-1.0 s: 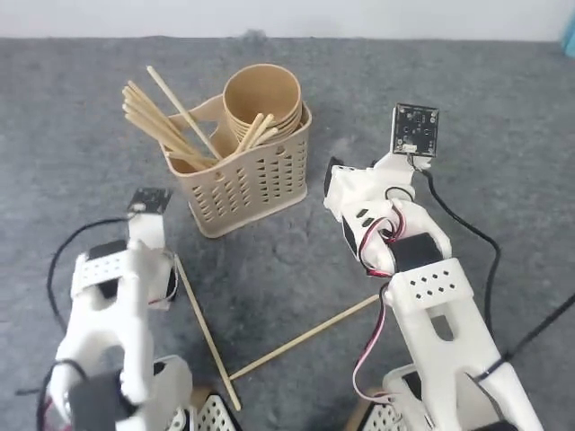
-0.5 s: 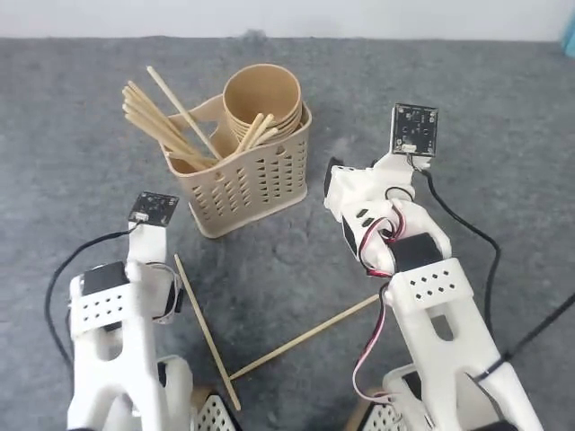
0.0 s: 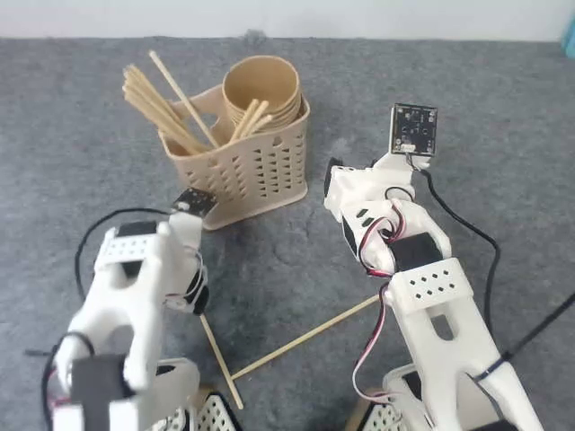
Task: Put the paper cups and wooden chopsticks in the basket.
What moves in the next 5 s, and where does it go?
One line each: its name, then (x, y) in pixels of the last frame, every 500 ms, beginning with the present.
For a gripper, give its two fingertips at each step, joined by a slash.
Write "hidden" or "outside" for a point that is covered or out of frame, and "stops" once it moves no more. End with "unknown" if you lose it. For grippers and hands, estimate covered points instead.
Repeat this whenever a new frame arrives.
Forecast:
wooden chopstick: (208, 331) (209, 331) (208, 330) (195, 330) (117, 310) (6, 199) (4, 69) (59, 86) (114, 103) (168, 119) (168, 119)
left gripper: (180, 296)/(203, 300) (185, 298)/(201, 299) (187, 296)/(196, 296) (175, 296)/(184, 296) (97, 284)/(106, 279) (6, 203)/(13, 197) (7, 75)/(15, 66) (5, 119)/(22, 102) (4, 163)/(29, 138) (2, 207)/(36, 174) (38, 280)/(45, 266)
right gripper: (332, 158)/(342, 162) (332, 159)/(341, 162) (332, 159)/(341, 162) (332, 160)/(341, 162) (332, 161)/(341, 163) (337, 160)/(348, 162) (341, 155)/(352, 158) (338, 163)/(349, 165) (334, 172)/(345, 172) (331, 180)/(341, 179) (295, 295)/(309, 277)

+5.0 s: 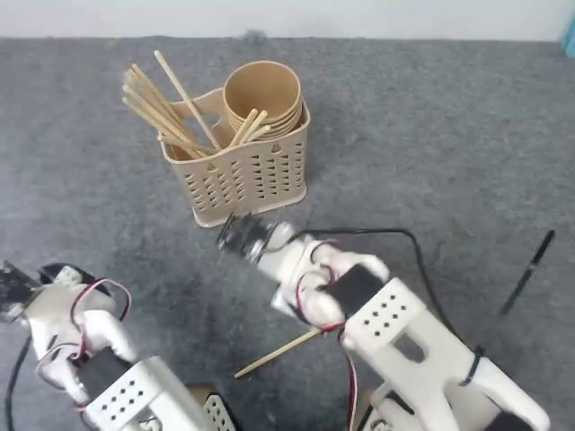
wooden chopstick: (310, 335) (310, 335) (310, 335) (307, 328) (290, 291) (257, 222) (235, 153) (207, 86) (195, 72) (193, 95) (192, 109)
left gripper: (38, 280)/(45, 266) (47, 277)/(59, 260) (47, 275)/(61, 260) (46, 274)/(61, 259) (44, 274)/(60, 258) (47, 273)/(63, 257) (59, 269)/(73, 255) (83, 264)/(98, 254) (108, 263)/(123, 255) (133, 264)/(147, 258) (149, 270)/(164, 266)
right gripper: (295, 295)/(309, 277) (302, 334)/(311, 310) (306, 343)/(312, 323) (304, 335)/(307, 324) (285, 298)/(290, 289) (252, 235)/(261, 224) (228, 172)/(239, 156) (202, 99)/(212, 86) (255, 97)/(272, 88) (361, 143)/(390, 138) (443, 208)/(467, 212)

